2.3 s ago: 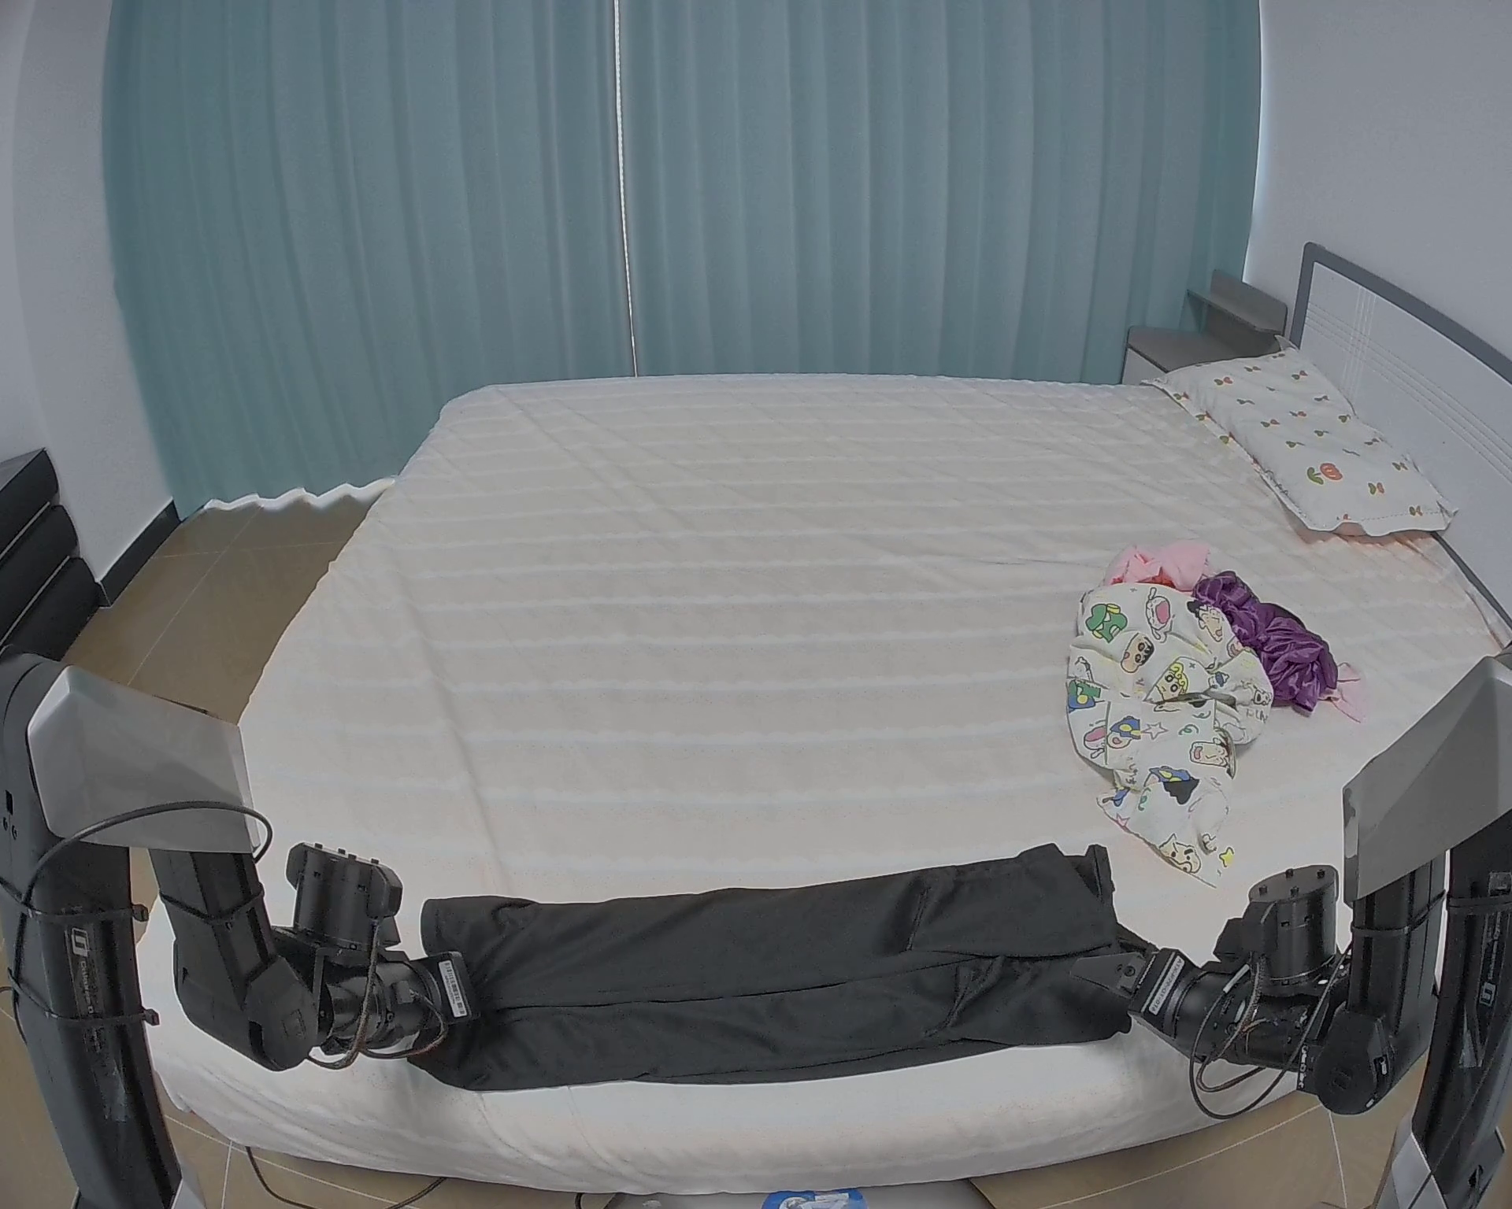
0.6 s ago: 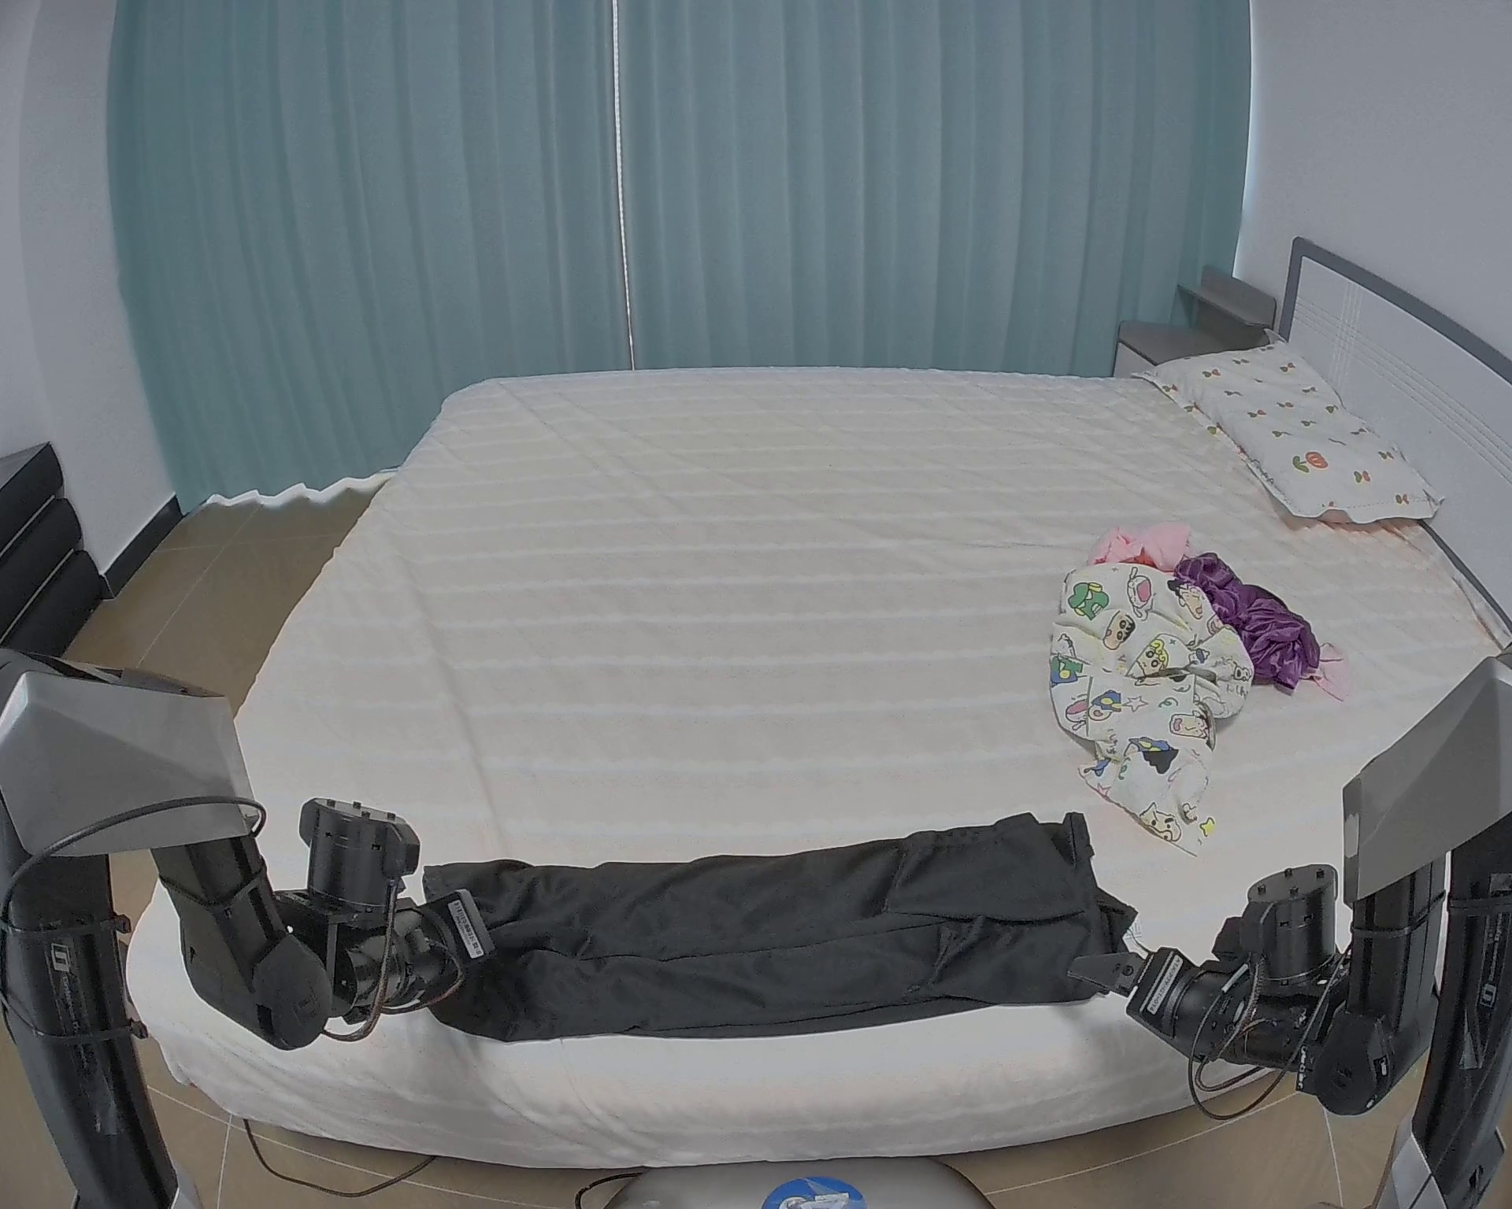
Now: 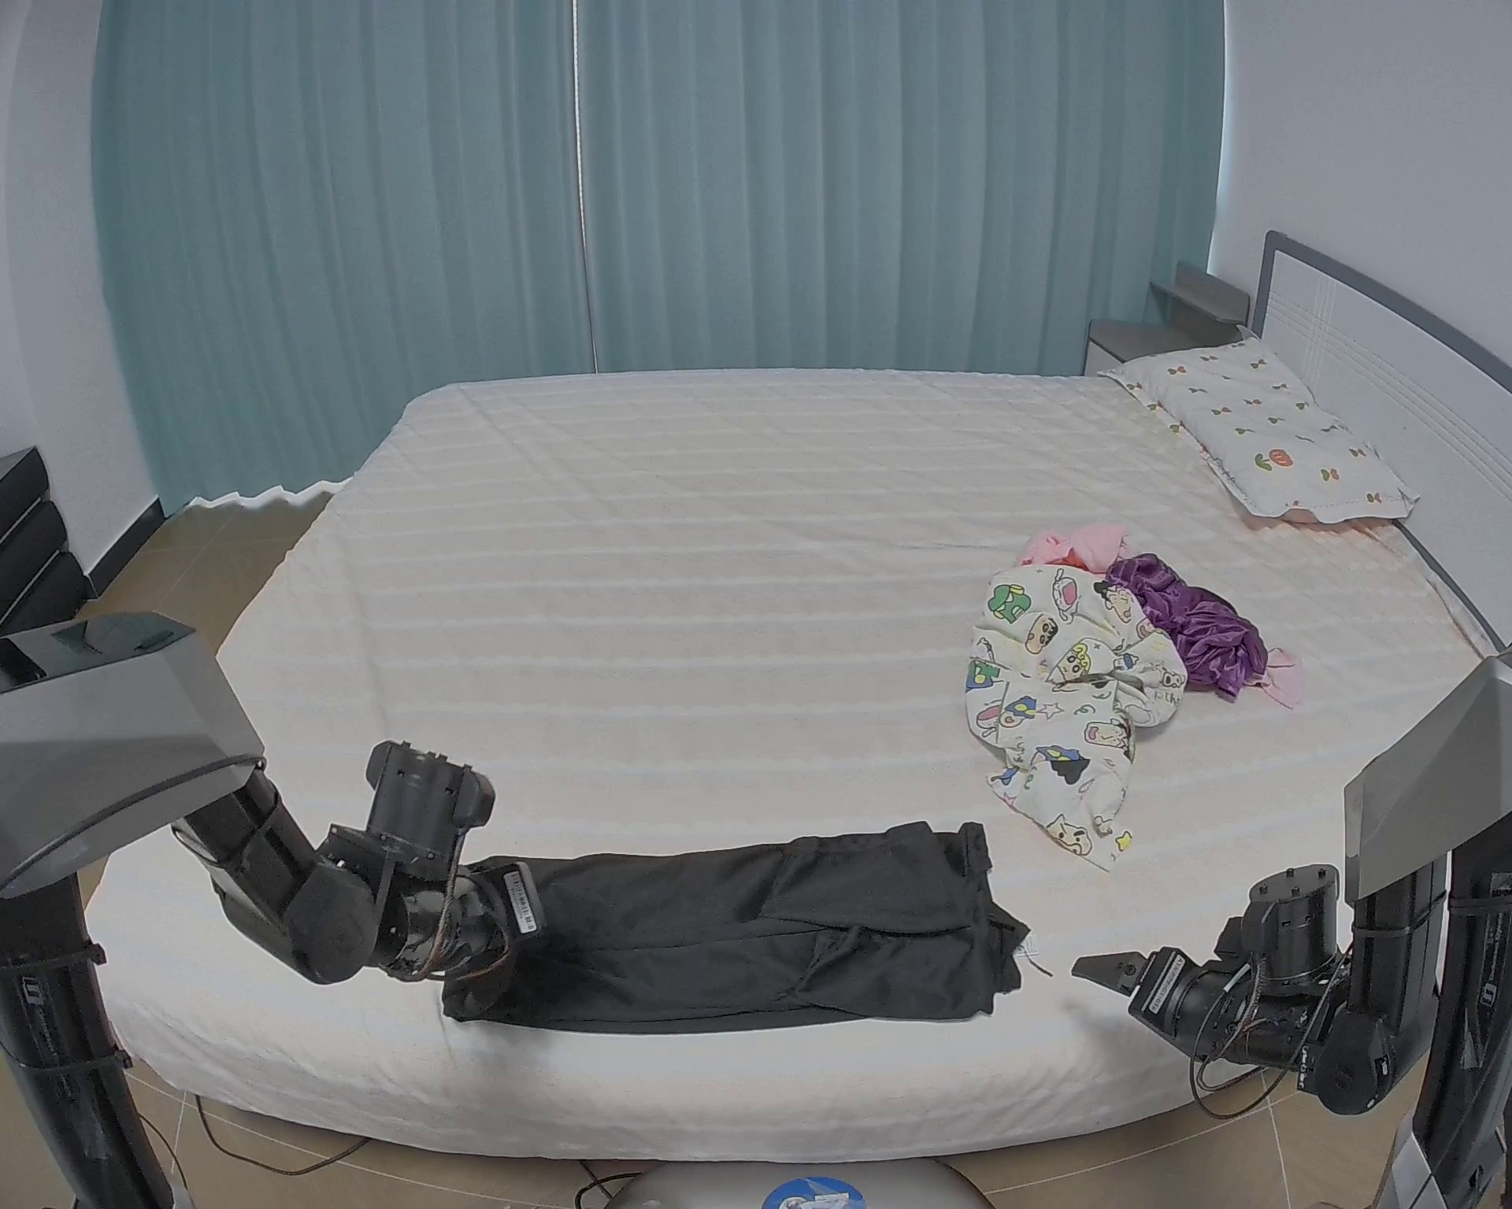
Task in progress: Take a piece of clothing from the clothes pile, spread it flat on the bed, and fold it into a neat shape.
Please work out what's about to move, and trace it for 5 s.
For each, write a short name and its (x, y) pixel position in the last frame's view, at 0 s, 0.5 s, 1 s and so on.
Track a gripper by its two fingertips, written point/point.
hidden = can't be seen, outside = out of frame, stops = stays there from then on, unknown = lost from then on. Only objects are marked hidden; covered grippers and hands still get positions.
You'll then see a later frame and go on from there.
black trousers: (747, 933) (685, 930) (626, 930) (632, 928) (639, 925) (679, 923) (775, 925) (842, 934) (848, 940) stops
robot's left gripper: (522, 908)/(532, 905) (633, 873)/(644, 871) (698, 870)/(710, 867) (684, 882)/(793, 829) (577, 896)/(670, 819) (481, 901)/(549, 812) (460, 915)/(519, 823) stops
robot's right gripper: (1082, 961)/(1145, 1009) (1080, 962)/(1143, 1010) (1075, 966)/(1140, 1013) (1074, 968)/(1139, 1015) (1072, 969)/(1137, 1015) (1040, 922)/(1105, 968) (928, 839)/(1004, 884) (840, 821)/(924, 866) (810, 865)/(894, 904) (904, 777)/(978, 828) (967, 826)/(1047, 865)

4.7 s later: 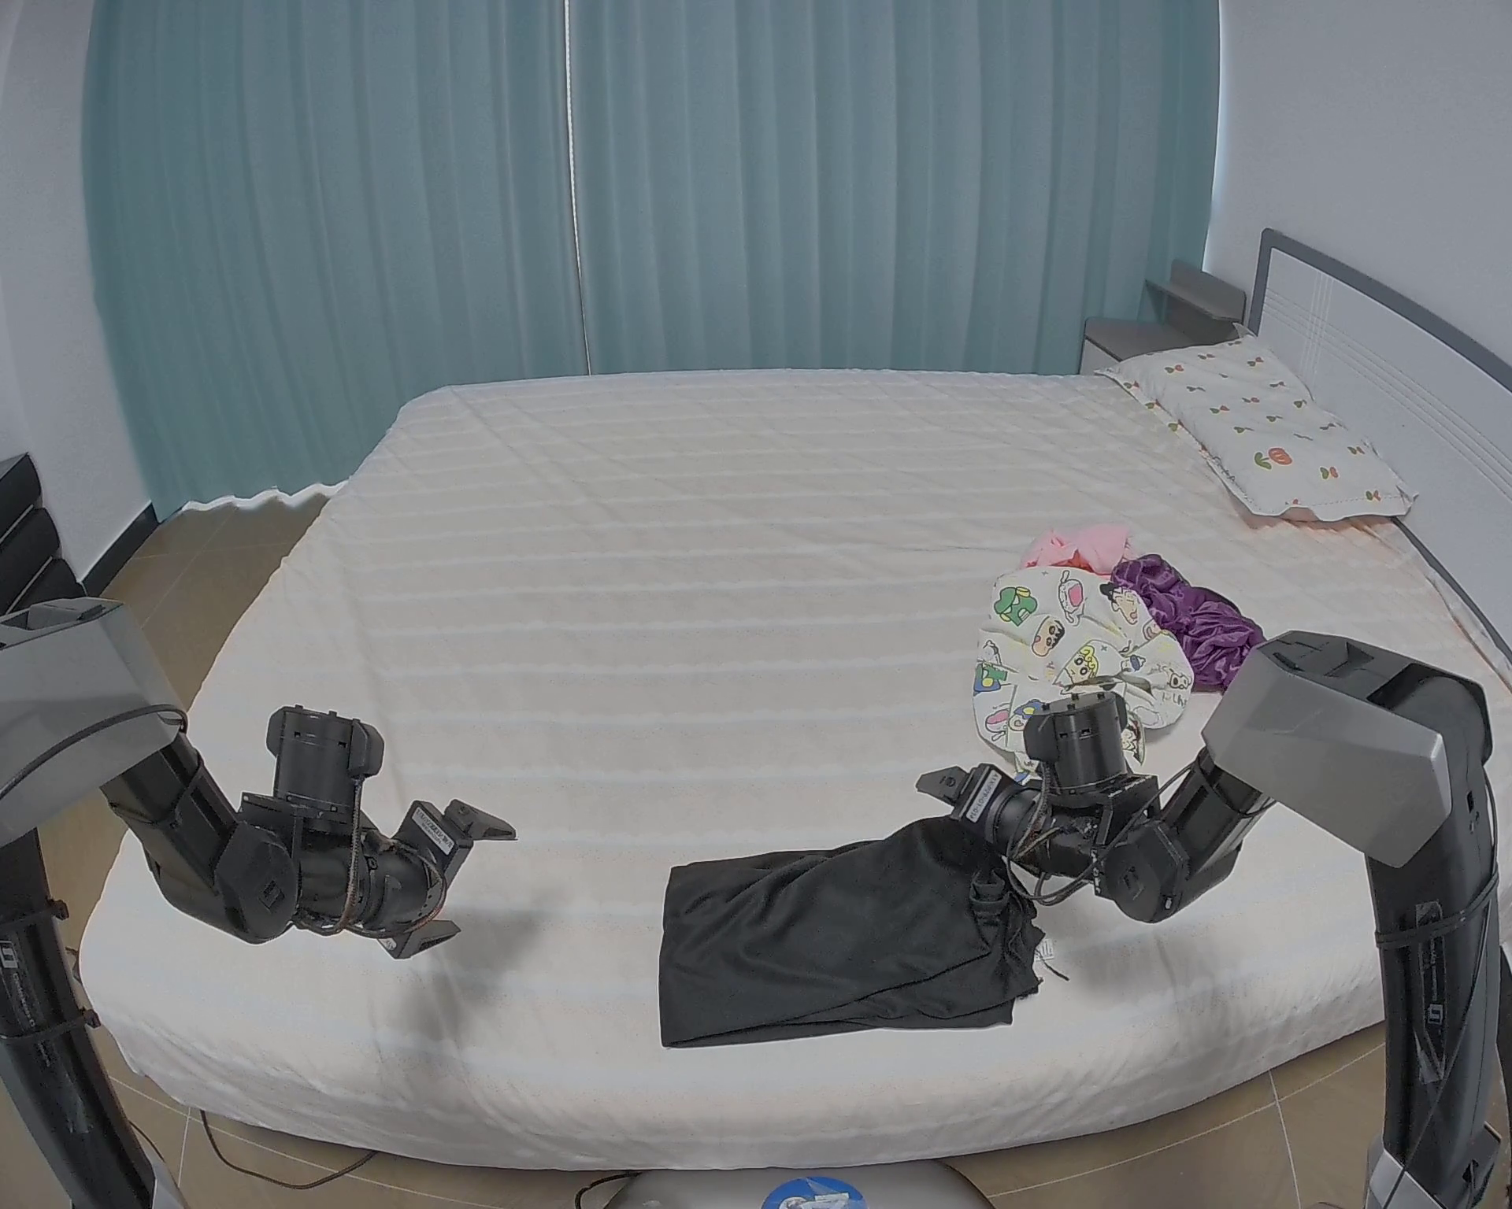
robot's right gripper: (931, 778)/(1004, 831) (972, 859)/(1056, 886) (972, 900)/(1065, 919) (1025, 917)/(1116, 939) (1030, 873)/(1112, 902) (982, 877)/(1047, 902) (1039, 914)/(1044, 916) (1015, 914)/(1091, 942) (967, 815)/(1047, 851) (983, 834)/(993, 839) (1014, 826)/(1018, 828)

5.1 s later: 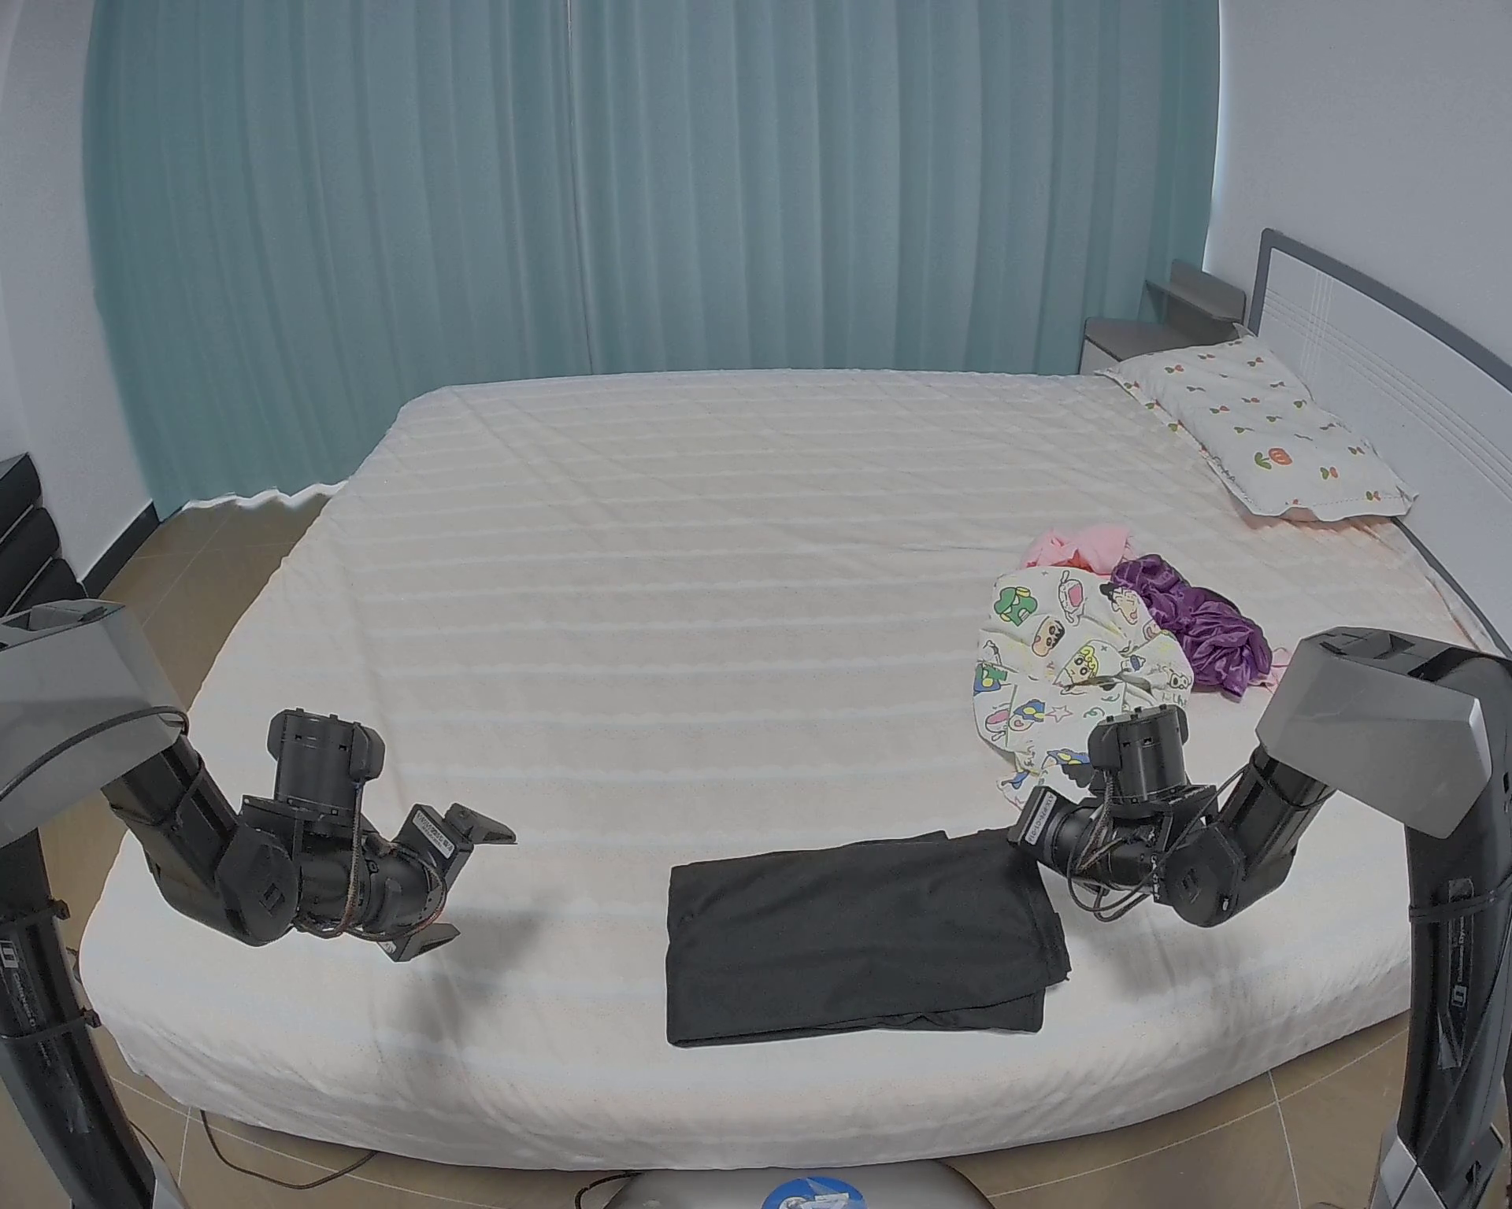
black trousers: (867, 937) (867, 937) (867, 937) (867, 937) (869, 938) (871, 939) (871, 940) (870, 940) (876, 941) (894, 940) (919, 937)
robot's right gripper: (1020, 827)/(1024, 829) (1012, 821)/(1066, 856) (1013, 909)/(1090, 937) (1044, 957)/(1051, 959) (1063, 979)/(1069, 980) (1015, 928)/(1090, 948) (958, 907)/(1032, 921) (960, 921)/(986, 925) (979, 922)/(987, 924) (1007, 912)/(1014, 913) (1028, 904)/(1035, 906)

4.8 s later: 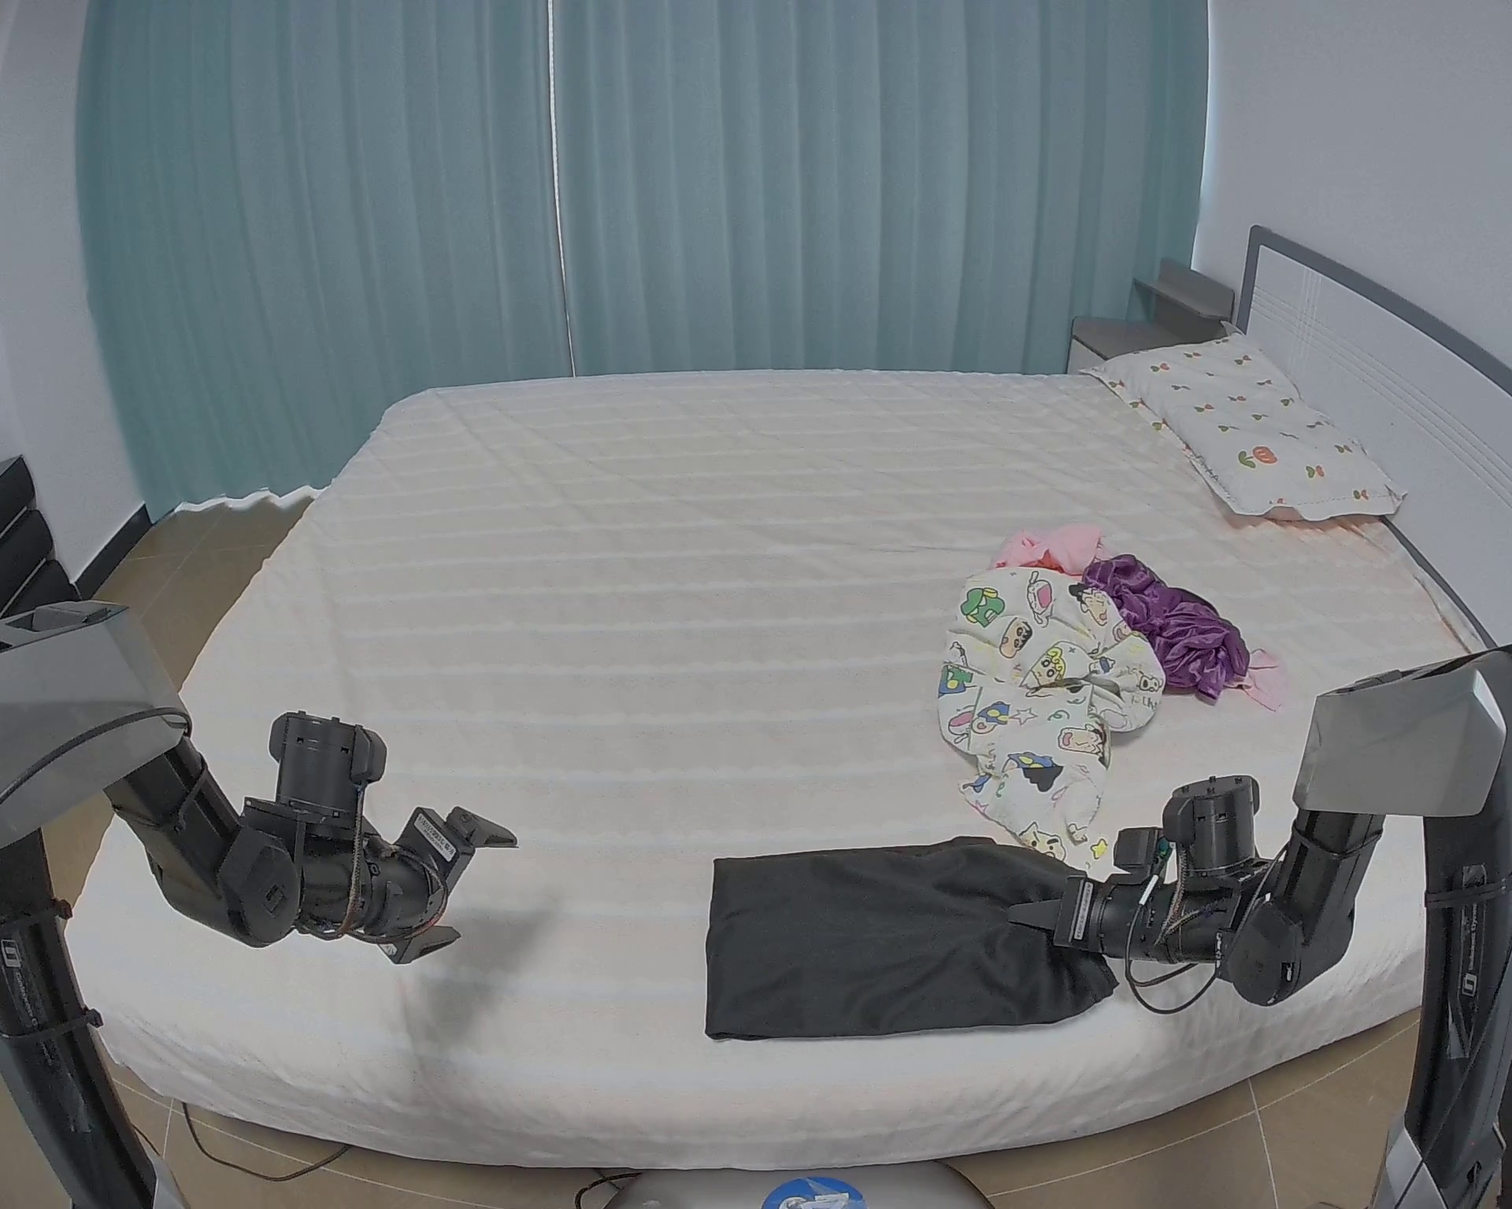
black trousers: (907, 937) (936, 937) (959, 935) (974, 933) stops
robot's right gripper: (1018, 904)/(1025, 906) (1049, 896)/(1056, 898) (1075, 889)/(1081, 892) (1082, 878)/(1088, 880) (1080, 870)/(1101, 879) (1080, 832)/(1136, 861) (1106, 833)/(1112, 837) (1130, 823)/(1133, 826) (1133, 808)/(1147, 821) (1134, 851)/(1188, 880) (1153, 934)/(1176, 939)

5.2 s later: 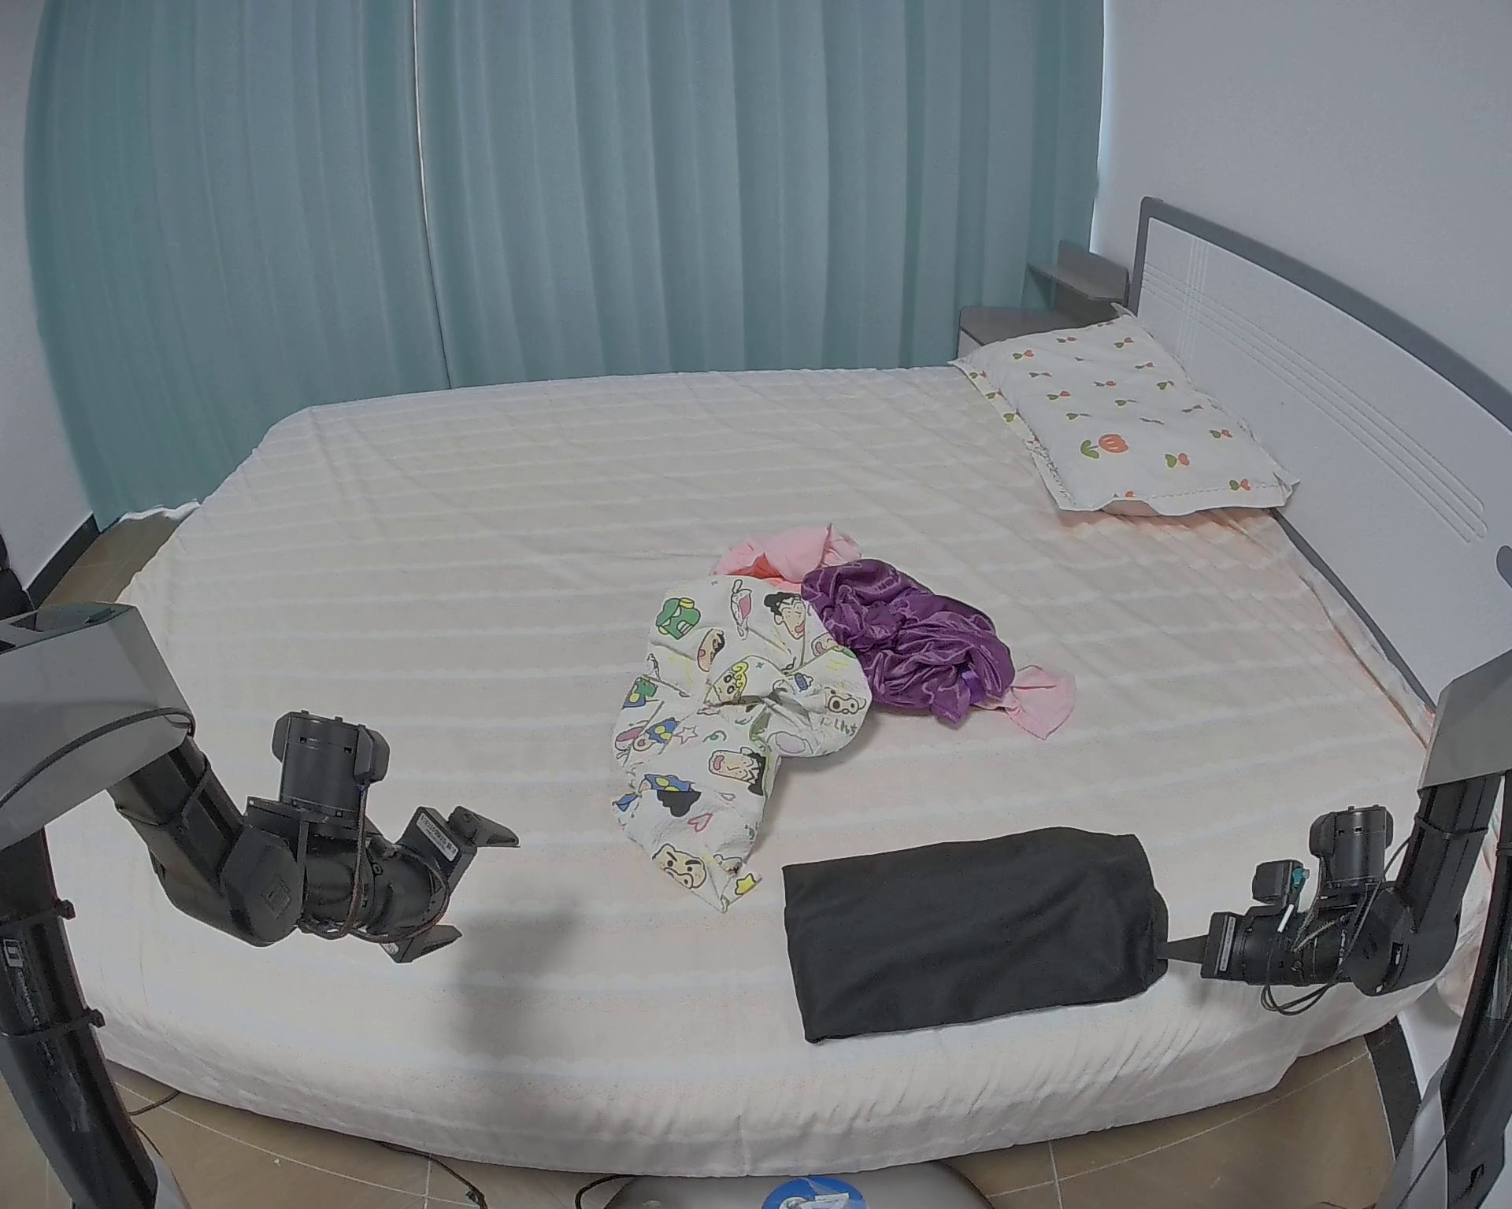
robot's left gripper: (460, 930)/(516, 840) (460, 930)/(516, 841) (460, 930)/(515, 841) (460, 930)/(515, 840) (460, 931)/(515, 841) (459, 932)/(514, 842) (391, 835)/(446, 731) (176, 753)/(236, 649) outside outside/(93, 987) (81, 1009)/(193, 1076)
robot's right gripper: (1165, 945)/(1168, 945) (1187, 947)/(1190, 948) (1179, 941)/(1216, 945) (1100, 811)/(1151, 860) (1011, 827)/(1066, 873) (1039, 783)/(1090, 832) (1188, 709)/(1233, 755) (1326, 772)/(1365, 794) (1402, 982)/(1453, 915) (1428, 1027)/(1503, 953) (1418, 1021)/(1500, 962)

